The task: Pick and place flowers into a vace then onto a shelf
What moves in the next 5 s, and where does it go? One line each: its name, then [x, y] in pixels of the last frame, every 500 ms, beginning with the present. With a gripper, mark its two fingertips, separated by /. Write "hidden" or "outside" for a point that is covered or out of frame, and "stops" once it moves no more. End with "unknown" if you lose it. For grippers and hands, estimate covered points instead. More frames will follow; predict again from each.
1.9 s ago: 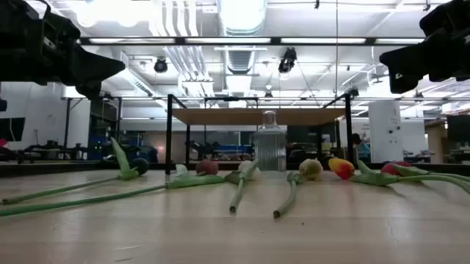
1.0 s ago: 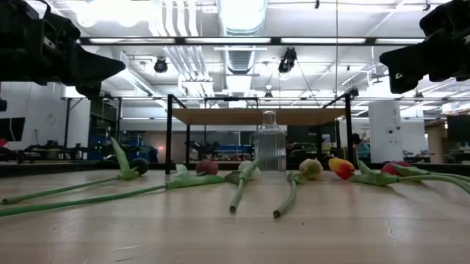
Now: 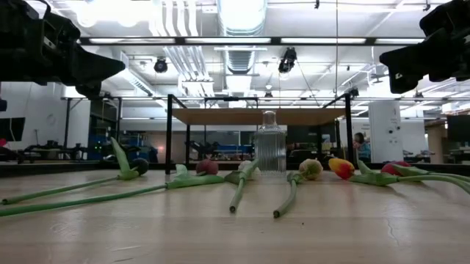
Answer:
robot's right gripper: [381, 59]/[381, 59] [374, 40]/[374, 41] [365, 50]/[365, 50] [371, 31]/[370, 31] [347, 15]/[352, 28] [331, 24]/[345, 42] [373, 81]/[398, 87] [398, 121]/[429, 122] [398, 155]/[433, 159] [400, 169]/[432, 172] [405, 182]/[436, 184]

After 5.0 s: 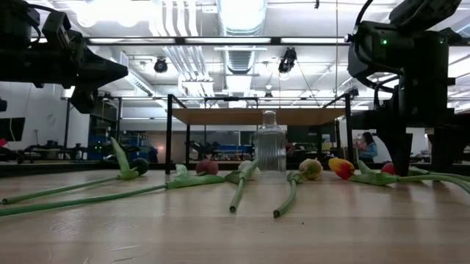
red tulip: [419, 172] [421, 172] [421, 171] [409, 165] [392, 146] [356, 106] [311, 63] [272, 30] [256, 21] [256, 24] [257, 43]
robot's right gripper: [405, 182]/[436, 184] [414, 180]/[433, 181] [420, 180]/[426, 181] [413, 173]/[414, 173] [388, 154]/[389, 154] [333, 108]/[334, 108] [291, 56]/[292, 56] [251, 4]/[251, 4] [247, 5]/[247, 5] [249, 12]/[250, 12] [249, 27]/[249, 27]

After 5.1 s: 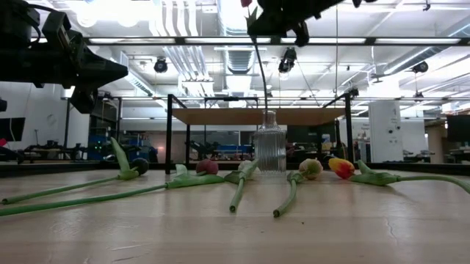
red tulip: [258, 47] [261, 67] [264, 77] [261, 82] [259, 85] stops
robot's right gripper: [250, 33]/[250, 33] [255, 57]/[256, 57] [259, 67]/[259, 68] [255, 62]/[263, 68] [274, 29]/[284, 43] [300, 36]/[309, 51] [318, 53]/[330, 69] [338, 106]/[356, 117] [349, 155]/[381, 163] [358, 179]/[386, 182] [369, 182]/[387, 183]

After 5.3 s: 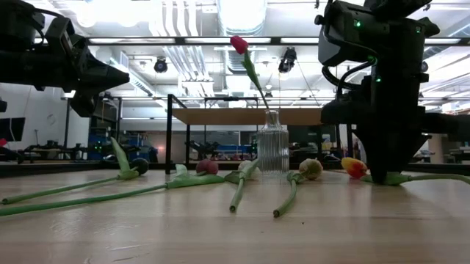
orange-yellow tulip: [398, 177] [376, 133] [316, 56] [298, 47] [280, 37] [269, 33] [269, 32] [263, 40] [254, 62] [248, 76] [247, 75]
robot's right gripper: [379, 183]/[387, 183] [353, 134]/[354, 135] [300, 46]/[300, 46] [277, 5]/[278, 5] [276, 6]/[276, 6] [261, 16]/[261, 16] [263, 14]/[263, 14] [257, 22]/[258, 22] [242, 46]/[242, 46] [236, 67]/[236, 67] [236, 65]/[237, 65]

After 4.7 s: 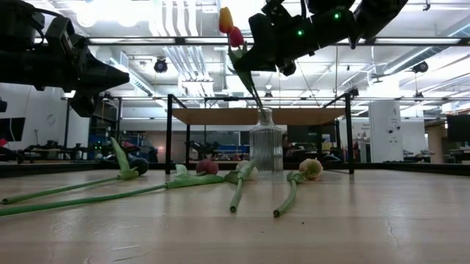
red tulip: [251, 81] [251, 83] [255, 85] [259, 86] stops
orange-yellow tulip: [246, 78] [248, 73] [248, 83] [252, 87] stops
robot's right gripper: [236, 66]/[236, 66] [237, 57]/[238, 58] [240, 39]/[248, 45] [260, 22]/[267, 37] [288, 24]/[295, 45] [288, 58]/[308, 90] [286, 117]/[321, 144] [286, 152]/[326, 176] [269, 165]/[308, 184] [274, 180]/[314, 187] [300, 193]/[315, 194]

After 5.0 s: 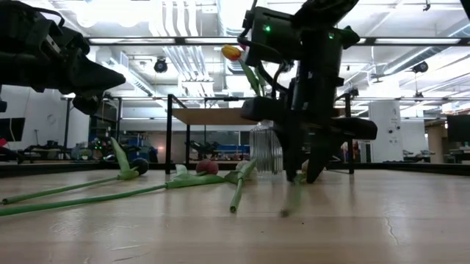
pale yellow-pink flower: [300, 182] [344, 182] [341, 91] [269, 25] [248, 28] [242, 45] [241, 66] [243, 82] [244, 83] [249, 84] [254, 78]
robot's right gripper: [300, 193]/[315, 194] [320, 186]/[321, 186] [295, 88]/[295, 88] [260, 7]/[260, 7] [243, 13]/[243, 14] [235, 30]/[235, 30] [231, 53]/[231, 53] [234, 67]/[234, 67] [234, 68]/[234, 68] [232, 67]/[237, 68] [233, 34]/[244, 40]

